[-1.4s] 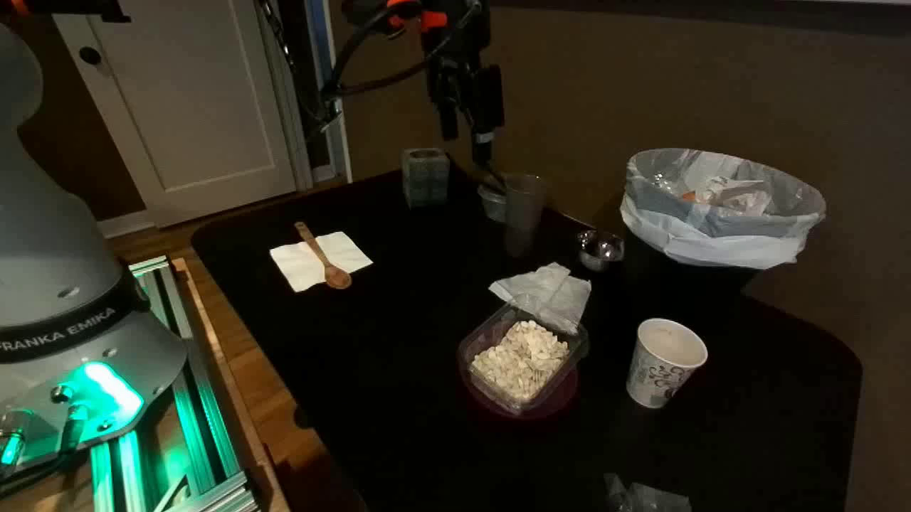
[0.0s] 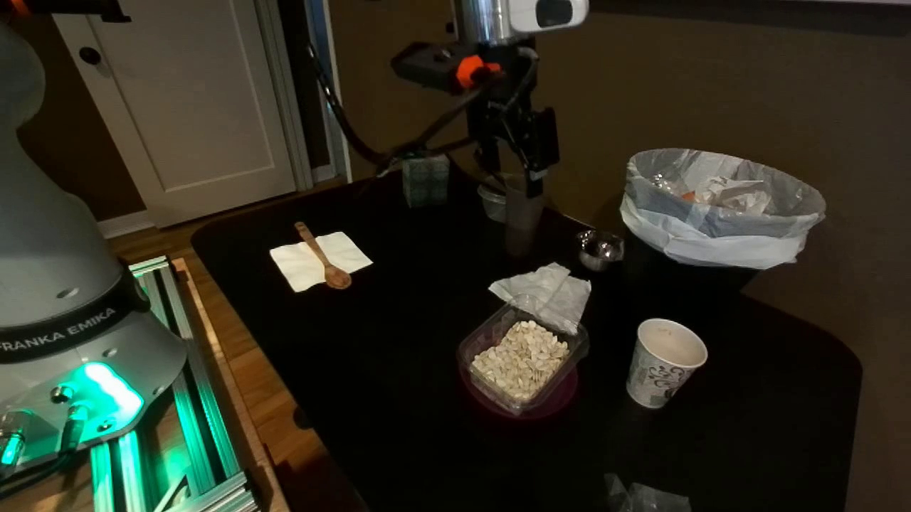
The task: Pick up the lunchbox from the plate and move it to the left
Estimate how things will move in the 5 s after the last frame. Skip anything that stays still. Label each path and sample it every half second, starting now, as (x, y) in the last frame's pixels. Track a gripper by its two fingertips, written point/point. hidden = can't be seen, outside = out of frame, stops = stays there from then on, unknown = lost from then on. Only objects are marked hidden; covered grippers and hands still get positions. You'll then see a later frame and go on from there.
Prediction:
clear lunchbox of white food: (522, 360) (522, 360) (522, 360) (522, 360) (522, 360) (522, 360) (522, 353) (530, 340) (517, 325) (491, 303) (477, 292)
gripper: (533, 193)/(494, 173) (539, 273)/(495, 250) (542, 282)/(498, 260) (519, 323)/(478, 297) (510, 342)/(473, 319) (497, 342)/(484, 333) (495, 336)/(493, 335) (504, 325)/(501, 324) (490, 315)/(488, 315) (456, 299)/(453, 299) (451, 297)/(449, 297)

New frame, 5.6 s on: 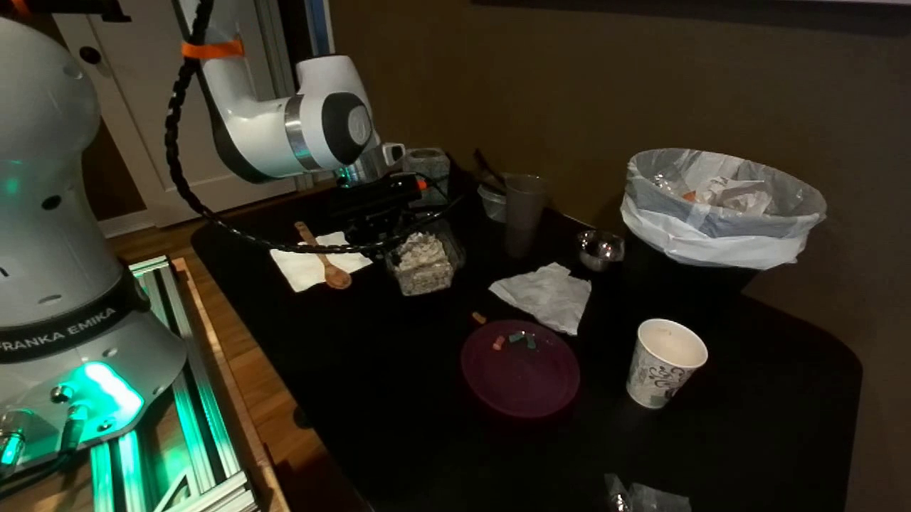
clear lunchbox of white food: (424, 257) (395, 236) (374, 220) (357, 203) (360, 196) (369, 193) (377, 188) (384, 186) (391, 188) (379, 187) (347, 181)
gripper: (395, 262)/(392, 263) (363, 240)/(361, 242) (354, 232)/(351, 233) (337, 209)/(336, 210) (343, 198)/(342, 199) (350, 197)/(348, 198) (355, 190)/(353, 191) (367, 185)/(366, 186) (382, 185)/(380, 186) (370, 195)/(368, 196) (329, 187)/(327, 187)

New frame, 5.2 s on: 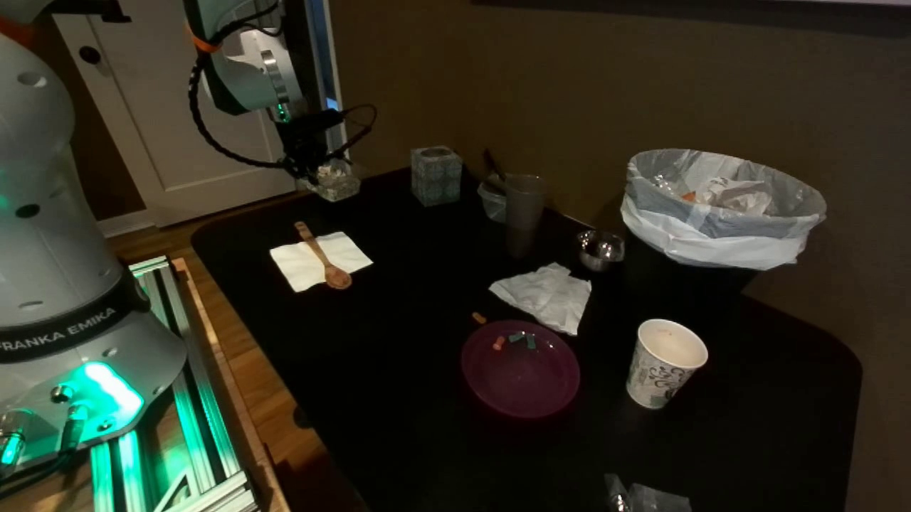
clear lunchbox of white food: (335, 179) (333, 174) (332, 162) (358, 162) (361, 163) (362, 163) (364, 164) (368, 171) (372, 176) (378, 177) (383, 178)
gripper: (317, 182)/(315, 183) (315, 177)/(313, 178) (315, 162)/(313, 162) (343, 161)/(341, 162) (346, 165)/(345, 166) (347, 168)/(346, 169) (350, 164)/(349, 165) (357, 168)/(355, 168) (361, 171)/(359, 171) (367, 173)/(365, 173) (376, 169)/(366, 170)

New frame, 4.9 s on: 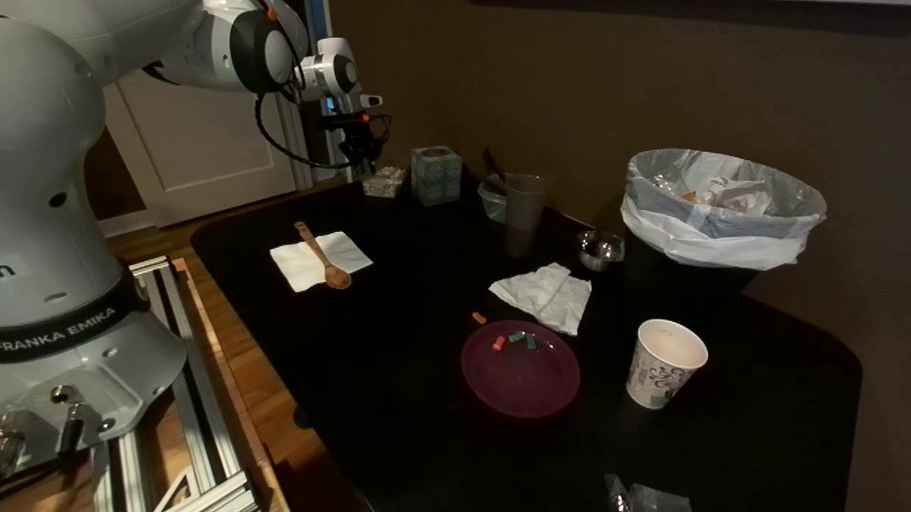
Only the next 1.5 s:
gripper: (375, 171)/(367, 172) (379, 157)/(357, 160) (380, 128)/(355, 133) (393, 106)/(369, 111)

